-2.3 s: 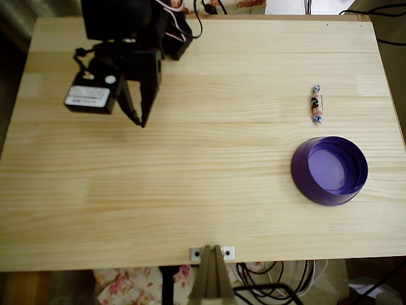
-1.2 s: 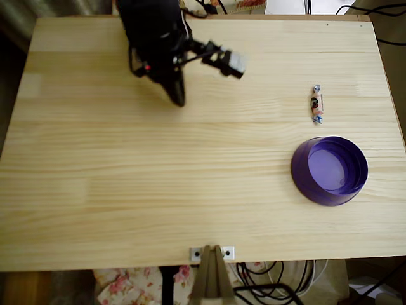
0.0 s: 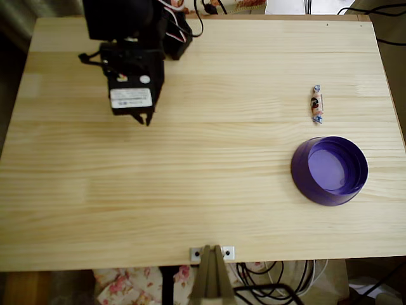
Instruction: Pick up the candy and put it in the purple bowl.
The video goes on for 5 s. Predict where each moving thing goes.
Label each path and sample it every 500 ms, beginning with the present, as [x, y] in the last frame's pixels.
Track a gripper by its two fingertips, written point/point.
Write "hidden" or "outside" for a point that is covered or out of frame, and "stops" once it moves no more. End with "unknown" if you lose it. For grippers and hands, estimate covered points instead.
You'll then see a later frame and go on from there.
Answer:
gripper: [145, 125]/[145, 125] [161, 119]/[161, 119] [164, 98]/[164, 98] [169, 78]/[169, 78] [174, 59]/[174, 59] [226, 65]/[226, 65] [267, 66]/[266, 66] [284, 69]/[282, 69] [315, 65]/[301, 66] [330, 75]/[309, 78] [331, 85]/[307, 88]

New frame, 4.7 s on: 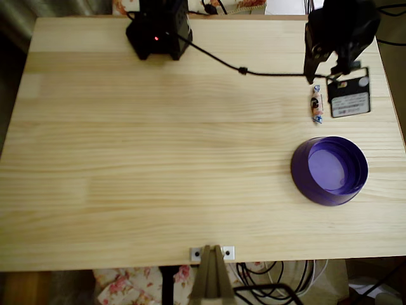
wrapped candy: [317, 104] [317, 104] [317, 104] [317, 104] [317, 104] [317, 104] [322, 105] [319, 104] [326, 104] [342, 109] [354, 136]
gripper: [333, 80]/[312, 84] [331, 87]/[307, 89] [335, 94]/[311, 95] [334, 97]/[310, 98] [330, 101]/[305, 101] [328, 106]/[308, 106] [327, 107]/[319, 107] [323, 107]/[315, 106] [330, 105]/[322, 106] [350, 109]/[341, 112] [361, 140]/[352, 143]

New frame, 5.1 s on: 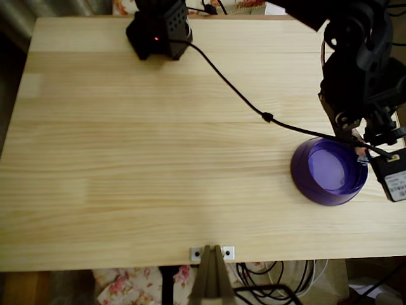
wrapped candy: [357, 142] [350, 154] [346, 157] [342, 160] stops
gripper: [365, 143]/[355, 146] [358, 156]/[348, 159] [352, 156]/[339, 158] [344, 160]/[326, 163] [333, 164]/[333, 164] [283, 176]/[283, 176] [172, 142]/[172, 142] [155, 128]/[155, 128] stops

